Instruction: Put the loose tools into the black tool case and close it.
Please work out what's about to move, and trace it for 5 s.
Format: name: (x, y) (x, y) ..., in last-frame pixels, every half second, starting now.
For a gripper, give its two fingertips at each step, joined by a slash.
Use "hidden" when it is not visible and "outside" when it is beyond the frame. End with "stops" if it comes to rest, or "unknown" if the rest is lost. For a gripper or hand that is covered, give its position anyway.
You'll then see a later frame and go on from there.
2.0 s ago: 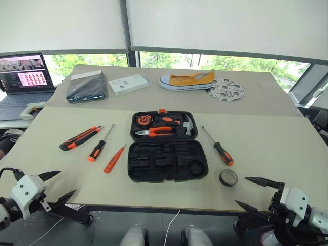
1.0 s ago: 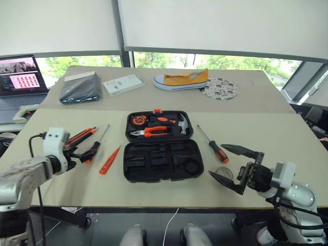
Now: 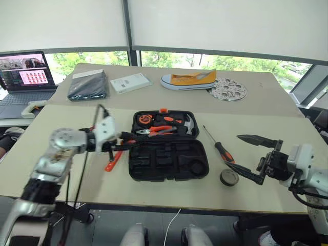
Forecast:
small black and orange screwdriver: (137, 140) (144, 143) (150, 145) (154, 147) (155, 148) (155, 148) (154, 147) (154, 147) (153, 147) (147, 147) (149, 146)
large black and orange screwdriver: (221, 149) (220, 148) (220, 148) (220, 148) (220, 149) (221, 149) (220, 148) (219, 148) (219, 146) (188, 122) (173, 148)
orange voltage tester pen: (115, 159) (115, 159) (114, 159) (114, 159) (115, 159) (115, 159) (114, 159) (113, 160) (113, 159) (107, 161) (109, 160)
orange and black utility knife: (82, 137) (81, 137) (81, 137) (81, 137) (83, 137) (83, 137) (81, 137) (79, 138) (78, 137) (72, 140) (74, 138)
roll of black tape: (229, 177) (229, 177) (228, 177) (229, 177) (229, 177) (229, 177) (229, 177) (228, 176) (228, 175) (221, 172) (223, 173)
black tool case: (168, 147) (167, 147) (167, 147) (167, 147) (167, 147) (167, 147) (167, 147) (166, 147) (165, 146) (159, 146) (161, 146)
left gripper: (139, 137)/(139, 143) (144, 135)/(144, 142) (149, 132)/(150, 141) (155, 139)/(155, 145) (156, 143)/(157, 148) (154, 137)/(157, 147) (143, 140)/(147, 156) (133, 142)/(137, 164) (131, 140)/(136, 167) (130, 129)/(138, 154) (113, 147)/(122, 169)
right gripper: (237, 136)/(224, 161) (235, 137)/(224, 162) (234, 138)/(224, 163) (233, 140)/(223, 163) (235, 142)/(223, 163) (244, 142)/(230, 161) (236, 145)/(225, 159) (228, 149)/(219, 157) (223, 150)/(219, 152) (195, 122)/(193, 131) (172, 145)/(171, 149)

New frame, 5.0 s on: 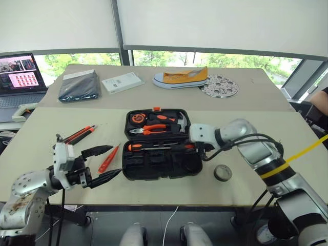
orange voltage tester pen: (109, 160) (108, 160) (109, 159) (107, 160) (107, 160) (107, 160) (108, 160) (105, 161) (105, 160) (106, 145) (143, 158)
left gripper: (113, 147)/(122, 169) (103, 154)/(111, 175) (101, 156)/(109, 178) (106, 152)/(114, 174) (110, 148)/(118, 169) (93, 148)/(104, 165) (23, 173)/(45, 178) (86, 159)/(104, 165) (103, 158)/(110, 161) (106, 142)/(109, 147) (140, 154)/(141, 160)
right gripper: (172, 145)/(171, 149) (172, 143)/(171, 148) (170, 146)/(170, 150) (165, 136)/(162, 145) (167, 147)/(167, 149) (174, 137)/(172, 146) (207, 156)/(202, 179) (199, 136)/(193, 164) (195, 133)/(190, 163) (206, 135)/(202, 164) (216, 140)/(210, 166)

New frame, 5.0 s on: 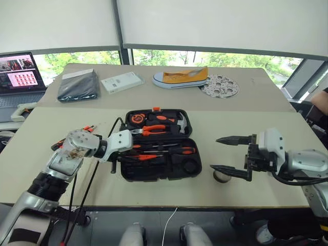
left gripper: (140, 154)/(141, 160) (141, 154)/(142, 160) (145, 154)/(145, 160) (141, 154)/(142, 160) (143, 146)/(143, 162) (147, 148)/(148, 154) (146, 153)/(146, 155) (129, 154)/(132, 158) (57, 159)/(76, 168) (29, 165)/(51, 165) (55, 149)/(68, 152)
right gripper: (216, 140)/(210, 166) (216, 143)/(210, 168) (214, 144)/(208, 169) (211, 143)/(206, 168) (211, 144)/(206, 168) (211, 147)/(205, 171) (211, 149)/(205, 173) (211, 148)/(204, 171) (209, 139)/(200, 163) (204, 141)/(193, 166) (202, 141)/(190, 166)

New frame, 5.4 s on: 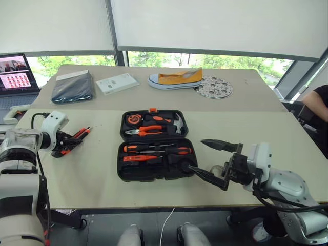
orange and black utility knife: (71, 142) (106, 146) (137, 156) (153, 164) (154, 169) stops
left gripper: (75, 137)/(83, 141) (110, 141)/(113, 150) (137, 151)/(139, 160) (152, 159)/(154, 169) (155, 163)/(156, 177) (155, 155)/(157, 165) (156, 161)/(156, 165) (155, 165)/(156, 168) (143, 159)/(143, 174) (132, 152)/(133, 178) (138, 153)/(140, 180)
right gripper: (200, 141)/(188, 166) (223, 148)/(211, 174) (228, 151)/(217, 177) (228, 152)/(217, 178) (228, 151)/(216, 177) (227, 152)/(214, 177) (227, 153)/(214, 178) (225, 155)/(213, 179) (240, 168)/(228, 192) (242, 174)/(232, 197) (229, 175)/(223, 187)

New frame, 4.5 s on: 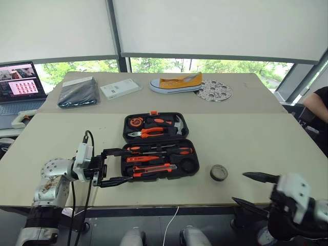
small black and orange screwdriver: (147, 148) (149, 148) (149, 148) (149, 148) (148, 149) (147, 149) (150, 151) (161, 156) stops
large black and orange screwdriver: (171, 152) (172, 152) (173, 153) (173, 153) (172, 153) (172, 153) (175, 155) (186, 163) stops
orange voltage tester pen: (143, 159) (144, 159) (145, 159) (144, 160) (144, 160) (143, 160) (145, 162) (155, 167) stops
orange and black utility knife: (153, 170) (155, 171) (155, 171) (155, 171) (155, 171) (154, 172) (156, 174) (165, 181) (167, 184) stops
roll of black tape: (219, 173) (221, 174) (217, 173) (197, 166) (191, 166) (189, 167) (192, 171) (203, 182) (206, 186) stops
black tool case: (158, 148) (160, 148) (160, 148) (160, 148) (160, 148) (159, 148) (162, 150) (173, 156) stops
left gripper: (132, 152)/(133, 178) (138, 153)/(140, 180) (142, 154)/(143, 181) (140, 154)/(142, 180) (119, 150)/(124, 168) (112, 145)/(116, 151) (129, 144)/(129, 146) (139, 146)/(139, 149) (136, 143)/(138, 146) (135, 134)/(135, 136) (144, 132)/(144, 134)
right gripper: (242, 174)/(232, 197) (229, 175)/(223, 187) (215, 174)/(212, 178) (195, 168)/(193, 173) (201, 155)/(197, 163) (200, 142)/(197, 148) (192, 139)/(192, 142) (207, 149)/(207, 152) (219, 152)/(216, 156) (210, 142)/(210, 144) (201, 137)/(201, 139)

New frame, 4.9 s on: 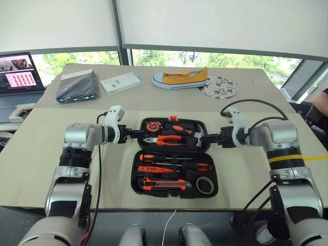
large black and orange screwdriver: (187, 166) (188, 163) (188, 159) hidden hidden hidden hidden hidden hidden hidden hidden
roll of black tape: (205, 186) (206, 181) (207, 176) hidden hidden hidden hidden hidden hidden hidden hidden
black tool case: (174, 158) (174, 152) (174, 145) (176, 167) (176, 173) (174, 165) (173, 158) (172, 154) (170, 155) stops
left gripper: (145, 132)/(145, 135) (139, 130)/(139, 132) (133, 127)/(134, 130) (120, 152)/(125, 164) (131, 145)/(132, 149) (134, 146)/(134, 148) (130, 146)/(130, 148) (146, 143)/(146, 145) (176, 147)/(176, 149) (174, 149)/(174, 152) (175, 150)/(175, 152)
right gripper: (200, 138)/(200, 140) (205, 132)/(204, 135) (210, 127)/(209, 129) (222, 159)/(218, 169) (220, 194)/(219, 198) (205, 187)/(205, 189) (199, 171)/(198, 173) (204, 167)/(203, 168) (194, 170)/(193, 171) (186, 169)/(186, 171) (190, 174)/(190, 176)

